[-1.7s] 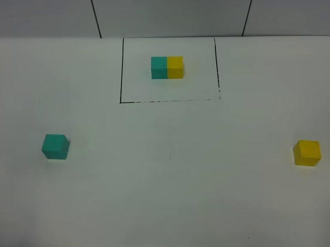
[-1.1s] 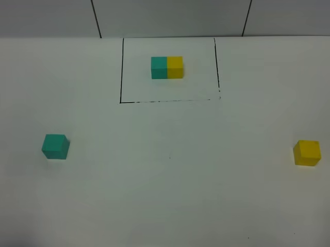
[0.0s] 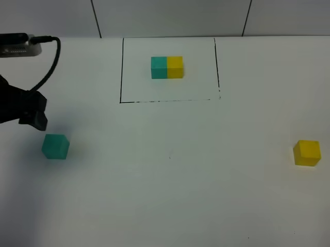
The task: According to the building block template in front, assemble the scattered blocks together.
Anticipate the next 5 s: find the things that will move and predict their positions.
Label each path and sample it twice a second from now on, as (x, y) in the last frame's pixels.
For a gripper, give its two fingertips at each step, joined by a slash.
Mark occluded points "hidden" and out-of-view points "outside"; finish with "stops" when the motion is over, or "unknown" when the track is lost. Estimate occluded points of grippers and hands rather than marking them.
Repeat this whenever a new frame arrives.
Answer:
teal cube: (56, 147) (56, 147) (56, 147) (56, 147) (56, 147) (55, 147) (63, 144) (121, 128) (147, 125) (160, 127) (163, 130)
left gripper: (43, 130)/(0, 127) (51, 139)/(8, 136) (58, 146)/(15, 143) (65, 150)/(24, 149) (70, 154)/(31, 155) (71, 156)/(35, 157) (71, 154)/(52, 152) (121, 142)/(117, 127) (143, 139)/(144, 121) (154, 139)/(156, 122) (157, 142)/(159, 123)

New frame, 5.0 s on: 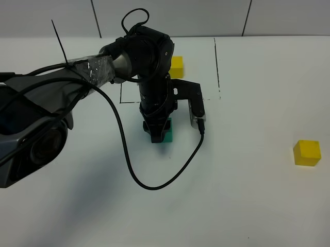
left gripper: (157, 142)/(159, 123) (158, 145)/(159, 118) (150, 111)/(157, 93) (66, 88)/(68, 61) outside outside outside outside outside outside outside

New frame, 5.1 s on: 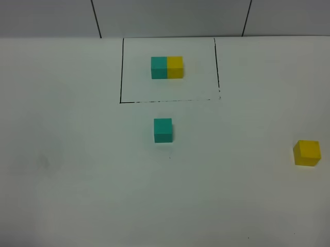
yellow cube: (307, 153) (307, 153) (307, 153) (307, 153) (307, 153) (307, 153) (307, 153) (307, 153) (306, 153) (308, 153) (279, 140)
right gripper: outside outside outside (306, 161)/(329, 161) (296, 159)/(329, 158) (287, 156)/(329, 154) (288, 160)/(329, 158) (286, 165)/(328, 163) (293, 164)/(318, 163) (298, 167)/(319, 162) (277, 160)/(288, 145)

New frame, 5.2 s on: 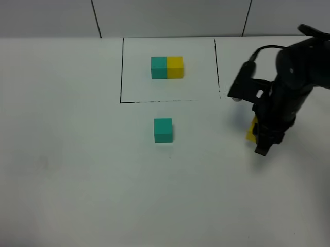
yellow cube: (257, 131) (212, 127) (197, 129) (189, 130) (186, 127) (186, 129) (186, 129) (184, 130) (182, 130) stops
right gripper: (261, 154)/(266, 133) (223, 148)/(221, 127) (210, 147)/(207, 127) (202, 148)/(199, 127) (196, 146)/(194, 126) (195, 149)/(193, 128) (194, 149)/(193, 128) (193, 149)/(192, 128) (191, 150)/(190, 129) (190, 150)/(189, 129) (190, 148)/(189, 124)

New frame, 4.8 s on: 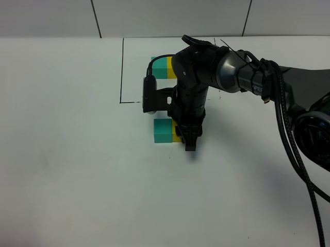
right gripper: (190, 150)/(189, 129) (190, 146)/(188, 119) (249, 106)/(252, 82) (312, 71)/(319, 51) (325, 98)/(329, 81) (323, 139)/(329, 126) outside outside outside outside outside

